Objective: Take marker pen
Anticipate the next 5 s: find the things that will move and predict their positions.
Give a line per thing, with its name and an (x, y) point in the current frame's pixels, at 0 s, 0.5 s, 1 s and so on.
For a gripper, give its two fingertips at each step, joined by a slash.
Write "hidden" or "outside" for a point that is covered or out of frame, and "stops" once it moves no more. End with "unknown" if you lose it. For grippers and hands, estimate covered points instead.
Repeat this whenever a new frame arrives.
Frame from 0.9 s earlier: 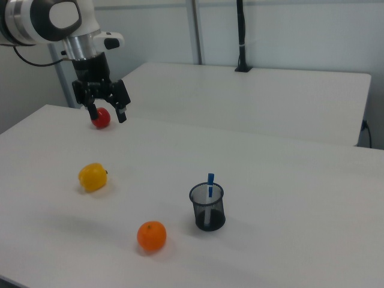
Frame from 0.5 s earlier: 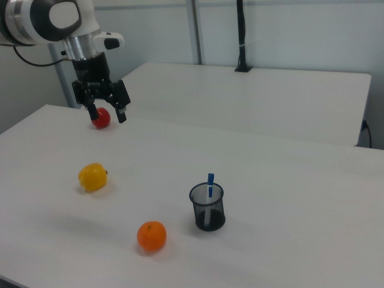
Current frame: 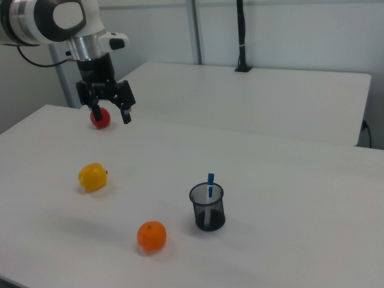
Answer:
blue and white marker pen: (209, 200) (209, 200) (209, 200) (209, 200) (209, 200) (210, 199) (210, 194) (205, 169) (201, 145) (158, 147) (123, 155)
gripper: (128, 122)/(102, 120) (156, 133)/(128, 130) (195, 149)/(165, 146) (216, 164)/(188, 161) (222, 181)/(204, 178) (216, 182)/(209, 181) (217, 177)/(211, 176) (216, 148)/(210, 148) (206, 123)/(200, 122) (166, 125)/(161, 123) (124, 139)/(119, 138)

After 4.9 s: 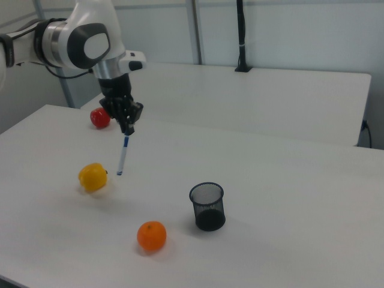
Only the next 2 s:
blue and white marker pen: (124, 151) (119, 167) (114, 183) (113, 195) (117, 200)
gripper: (132, 133)/(127, 132) (114, 158)/(109, 157) (117, 174)/(112, 173) (121, 176)/(113, 174) (129, 172)/(106, 168)

